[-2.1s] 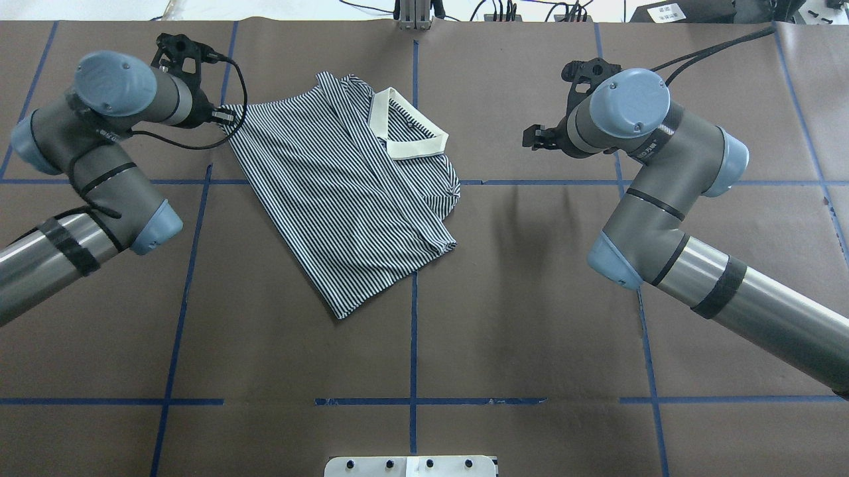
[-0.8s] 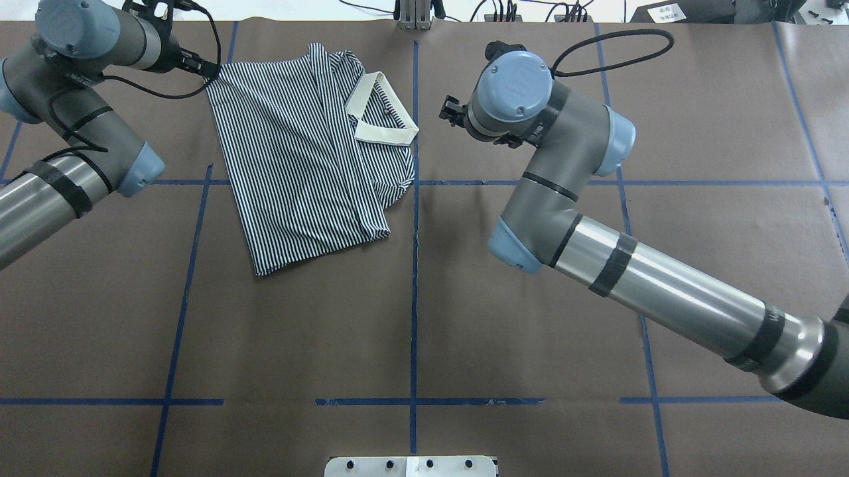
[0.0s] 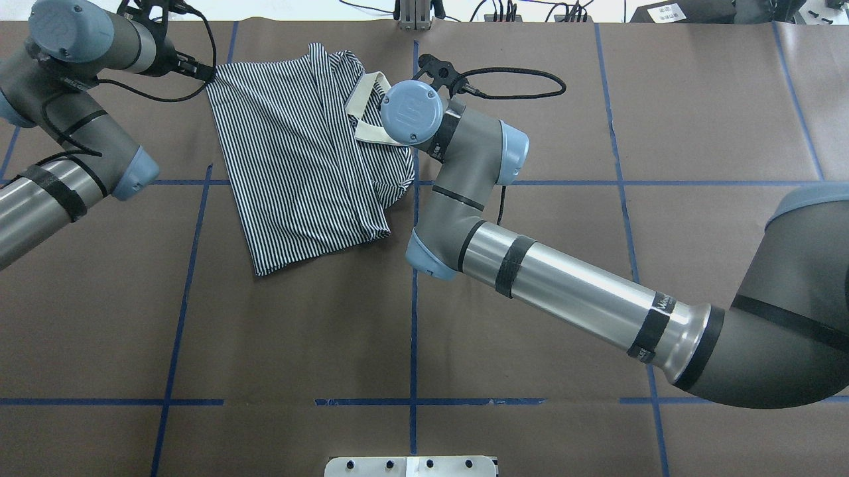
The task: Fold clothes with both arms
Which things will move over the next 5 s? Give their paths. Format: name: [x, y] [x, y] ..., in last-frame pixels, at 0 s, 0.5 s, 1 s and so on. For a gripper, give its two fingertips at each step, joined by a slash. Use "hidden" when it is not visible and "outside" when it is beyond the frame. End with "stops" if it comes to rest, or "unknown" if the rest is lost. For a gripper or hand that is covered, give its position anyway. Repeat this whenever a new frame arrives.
striped shirt with white collar: [305, 156] [305, 156] [305, 156] [312, 158] [340, 168] [369, 178] [390, 186] [403, 192] stops
robot's right gripper: [393, 120]/[427, 141] [391, 127]/[423, 146] [394, 129]/[416, 142] [402, 133]/[405, 135] [423, 151]/[426, 153] [477, 186]/[480, 187] [507, 205]/[510, 207] [507, 218]/[538, 223] [456, 239]/[506, 239] [430, 272]/[462, 263] [421, 292]/[446, 281]

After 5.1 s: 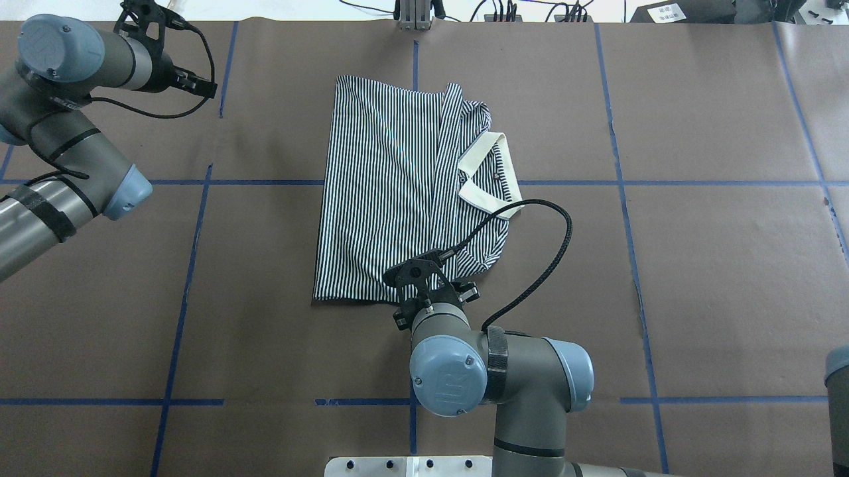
robot's right gripper: [422, 292]/[444, 283] [432, 290]/[443, 285] [426, 293]/[439, 286] [429, 299]/[443, 292] [440, 287]/[442, 286] [469, 280]/[470, 279] [484, 304]/[485, 303] [474, 310]/[498, 304] [462, 274]/[512, 264] [461, 250]/[509, 240] [479, 252]/[525, 240]

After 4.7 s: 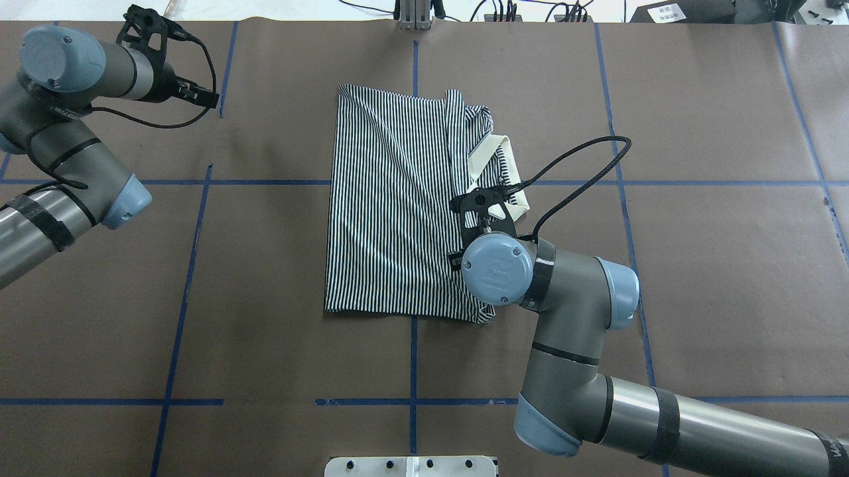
robot's left gripper: [174, 79]/[215, 98] [172, 81]/[214, 100] [173, 80]/[216, 98] [208, 100]/[249, 110] [292, 197]/[333, 192] [332, 261]/[358, 252] [321, 281]/[346, 272] [322, 291]/[347, 282] [325, 299]/[351, 290] [330, 302]/[353, 294] [344, 297]/[345, 297]
robot's right gripper: [468, 252]/[515, 241] [490, 244]/[536, 230] [517, 236]/[564, 222] [481, 230]/[530, 231] [464, 224]/[509, 239] [466, 222]/[511, 237] [469, 222]/[514, 237] stops

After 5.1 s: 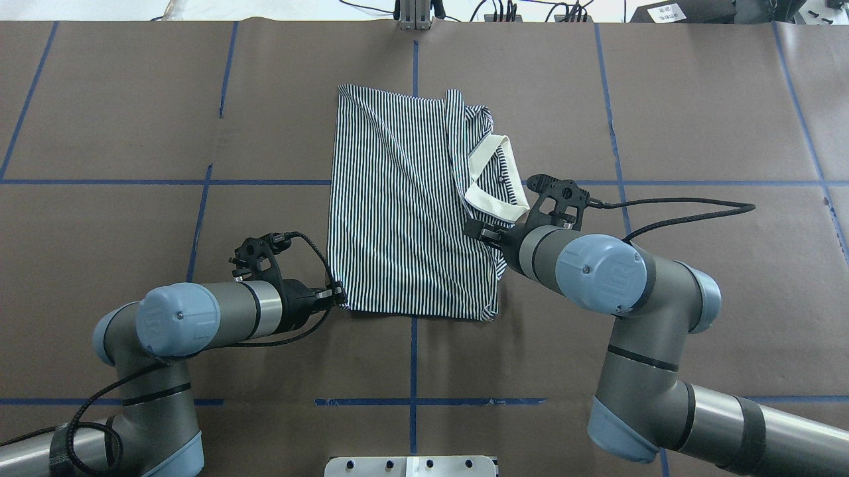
striped shirt with white collar: [417, 205] [417, 205] [417, 205] [417, 205] [419, 205] [415, 229] [410, 257] [406, 283] [404, 271] [403, 260] [402, 252]
robot's left gripper: [344, 296]/[345, 296] [346, 296]/[347, 296] [347, 296]/[348, 296] [347, 297]/[348, 296] [347, 297]/[348, 297] [351, 298]/[352, 297] [334, 316]/[335, 316] [335, 326]/[336, 326] [327, 267]/[329, 267] [316, 211]/[318, 211] [313, 200]/[314, 200]
robot's right gripper: [474, 229]/[517, 245] [480, 250]/[518, 265] [478, 265]/[514, 277] [478, 273]/[510, 284] [490, 278]/[493, 279] [489, 277]/[492, 278] [491, 308]/[494, 309] [495, 317]/[498, 318] [479, 270]/[481, 271] [463, 234]/[465, 235] [455, 224]/[457, 225]

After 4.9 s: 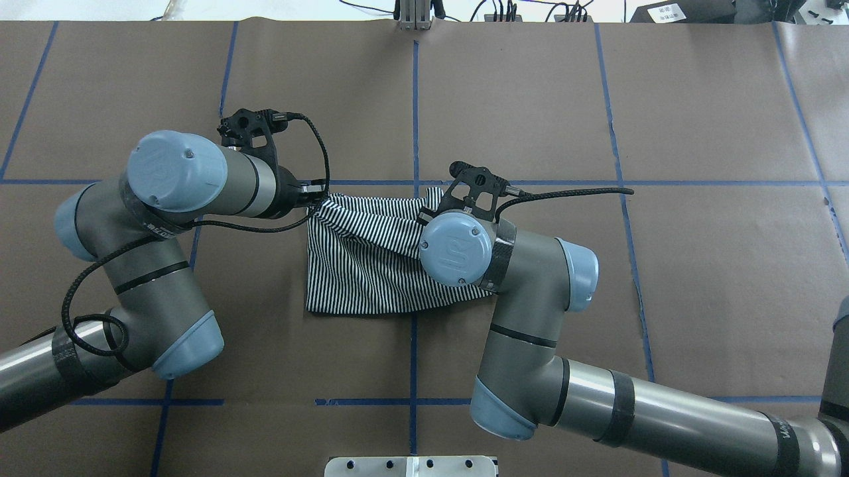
robot's left gripper: [314, 200]/[315, 200] [313, 202]/[314, 202] [303, 193]/[316, 194] [265, 171]/[312, 179] [264, 171]/[311, 178] [264, 171]/[311, 179] [264, 171]/[311, 179] [264, 172]/[311, 179] [265, 174]/[312, 181] [285, 204]/[332, 209] [307, 226]/[353, 230]
robot's right gripper: [455, 225]/[457, 225] [458, 224]/[460, 225] [431, 207]/[465, 219] [410, 213]/[458, 226] [407, 251]/[457, 255] [414, 265]/[462, 263] [435, 225]/[481, 222] [458, 161]/[504, 158] [443, 156]/[492, 157] [450, 192]/[501, 194] [453, 196]/[505, 198]

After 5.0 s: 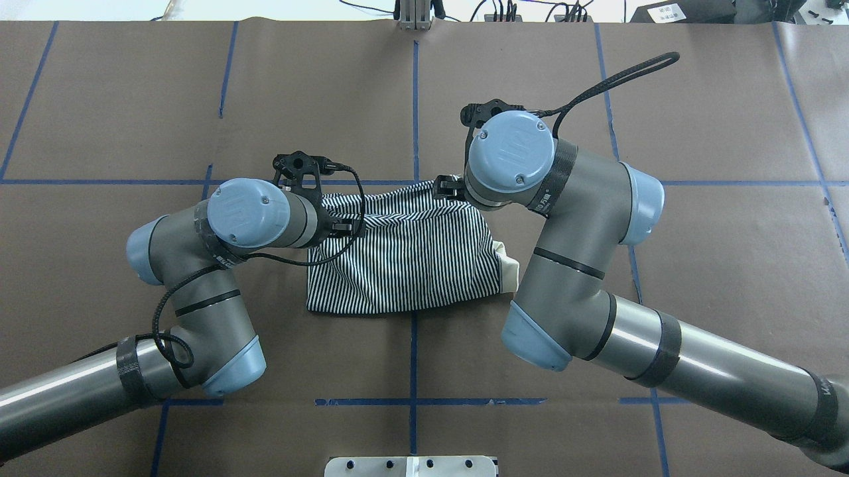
robot's left gripper: [307, 226]/[353, 230] [306, 227]/[351, 231] [275, 187]/[320, 193] [240, 143]/[286, 153] [259, 141]/[305, 151] [265, 142]/[310, 151] [264, 144]/[310, 153] [263, 144]/[309, 153] [264, 143]/[310, 153] [255, 149]/[301, 160] [158, 143]/[205, 165]
robot's right gripper: [453, 196]/[505, 198] [453, 197]/[505, 199] [453, 197]/[505, 199] [452, 199]/[504, 201] [446, 222]/[498, 224] [442, 249]/[494, 253] [450, 271]/[500, 273] [452, 280]/[500, 281] [447, 277]/[496, 278] [471, 241]/[523, 240] [592, 180]/[646, 168]

